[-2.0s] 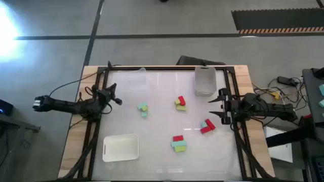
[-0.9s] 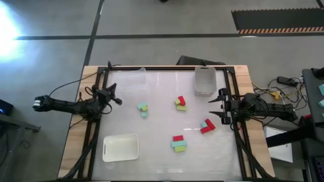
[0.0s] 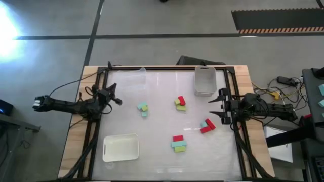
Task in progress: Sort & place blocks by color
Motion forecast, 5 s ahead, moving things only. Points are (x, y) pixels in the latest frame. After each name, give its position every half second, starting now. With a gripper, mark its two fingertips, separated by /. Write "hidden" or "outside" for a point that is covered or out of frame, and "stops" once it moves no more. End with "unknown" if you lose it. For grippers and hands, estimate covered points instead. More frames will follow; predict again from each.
robot's left gripper: (117, 84)/(117, 84) (118, 85)/(118, 85) (121, 86)/(121, 86) (129, 87)/(129, 87) (148, 96)/(148, 96) (149, 109)/(149, 109) (145, 114)/(146, 115) (144, 107)/(146, 113) (144, 102)/(146, 108) stops
robot's right gripper: (207, 112)/(206, 104) (208, 112)/(206, 104) (206, 103)/(207, 96) (212, 96)/(213, 88) (216, 94)/(217, 86) stops

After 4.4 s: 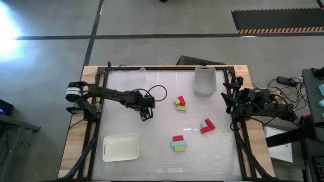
robot's left gripper: (143, 104)/(146, 110) (144, 104)/(146, 110) (144, 106)/(145, 109) (147, 104)/(148, 108) (138, 130)/(137, 135) (124, 146)/(124, 150) (122, 142)/(122, 147) (122, 143)/(122, 149) (126, 141)/(127, 148) (150, 121)/(150, 125) (151, 104)/(151, 107)
robot's right gripper: (216, 94)/(217, 86) (216, 94)/(217, 86) (216, 94)/(217, 86) (216, 94)/(218, 85) (216, 94)/(217, 86) (216, 94)/(217, 86) (216, 94)/(217, 86) (216, 94)/(217, 86) (216, 94)/(217, 86) (214, 94)/(214, 86) (200, 95)/(201, 88)

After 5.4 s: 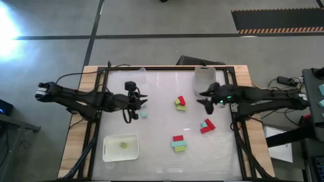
long red block: (210, 124) (210, 124) (210, 124) (210, 124) (211, 124) (212, 122) (204, 104) (205, 83) (204, 83) stops
robot's right gripper: (197, 101)/(200, 96) (208, 123)/(213, 120) (209, 124)/(214, 120) (206, 123)/(210, 119) (205, 123)/(208, 120) (207, 120)/(209, 119) (200, 103)/(202, 101) (203, 77)/(205, 76) (200, 81)/(202, 80) (198, 77)/(203, 75) (194, 82)/(197, 79)

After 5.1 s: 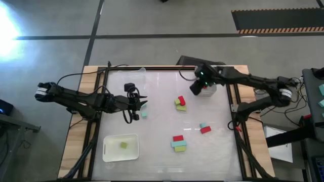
teal rectangular block: (142, 105) hidden hidden hidden hidden hidden hidden hidden hidden hidden (133, 74)
robot's left gripper: (147, 97)/(147, 100) (146, 97)/(147, 100) (147, 100)/(148, 103) (143, 105)/(144, 108) (141, 105)/(142, 108) (143, 101)/(145, 106) (140, 101)/(142, 106) (140, 103)/(142, 107) (139, 103)/(140, 106) (137, 83)/(136, 87) (132, 71)/(132, 75)
robot's right gripper: (195, 84)/(197, 82) (193, 92)/(193, 90) (193, 93)/(193, 92) (193, 91)/(194, 89) stops

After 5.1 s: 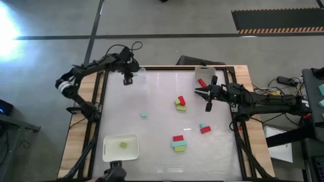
robot's left gripper: (132, 73)/(133, 76) (133, 74)/(133, 78) (133, 72)/(134, 77) (146, 86)/(147, 91) (150, 104)/(151, 109) (145, 109)/(147, 113) (144, 111)/(145, 118) (144, 111)/(145, 118) (144, 111)/(145, 119) (145, 113)/(145, 118) (142, 104)/(141, 108)

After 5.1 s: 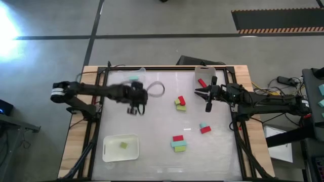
robot's left gripper: (140, 95)/(140, 99) (134, 77)/(134, 81) (135, 79)/(135, 83) (135, 75)/(135, 81) (149, 90)/(150, 97) (151, 97)/(151, 105) (150, 94)/(150, 102) stops
robot's right gripper: (195, 92)/(196, 90) (195, 92)/(196, 90) (195, 92)/(196, 90) (195, 92)/(196, 90) (193, 92)/(193, 91) (185, 92)/(185, 90) (179, 93)/(180, 92) (179, 96)/(180, 94) (180, 99)/(182, 95) (181, 103)/(186, 100) (182, 104)/(186, 101)

